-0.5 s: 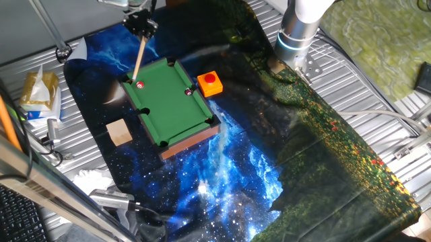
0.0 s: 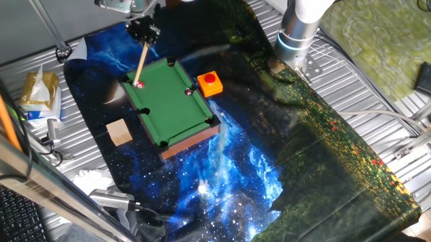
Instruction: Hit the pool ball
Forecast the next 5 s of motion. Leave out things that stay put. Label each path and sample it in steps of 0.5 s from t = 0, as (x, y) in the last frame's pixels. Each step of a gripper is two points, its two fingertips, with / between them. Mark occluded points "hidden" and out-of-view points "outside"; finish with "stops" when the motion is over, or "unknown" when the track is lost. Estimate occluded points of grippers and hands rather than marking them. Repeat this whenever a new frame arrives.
wooden pool cue: (146, 44) (146, 42) (145, 41) (146, 40) (147, 42) (147, 48) (147, 50) (146, 49) (144, 50) (142, 52) (140, 52)
gripper: (148, 49)/(145, 48) (149, 53)/(146, 52) (147, 46)/(144, 45) (147, 43)/(144, 42) (148, 46)/(145, 46) (149, 54)/(146, 53) (148, 53)/(145, 52) (146, 51)/(143, 50) (144, 53)/(142, 51) (142, 54)/(140, 52) (140, 55)/(139, 53)

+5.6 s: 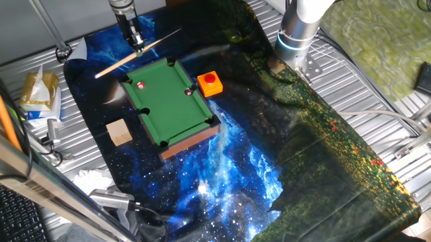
wooden pool cue: (139, 52) (140, 52) (140, 52) (140, 54) (145, 65) (149, 76) (150, 82) (152, 87) (153, 89) stops
gripper: (139, 55)/(138, 53) (139, 55)/(138, 53) (140, 55)/(138, 53) (139, 55)/(137, 54) (146, 68)/(143, 66) (149, 81)/(147, 79) (151, 87)/(149, 85) (152, 91)/(150, 89) (153, 92)/(151, 90) (154, 95)/(151, 92) (153, 91)/(147, 84)

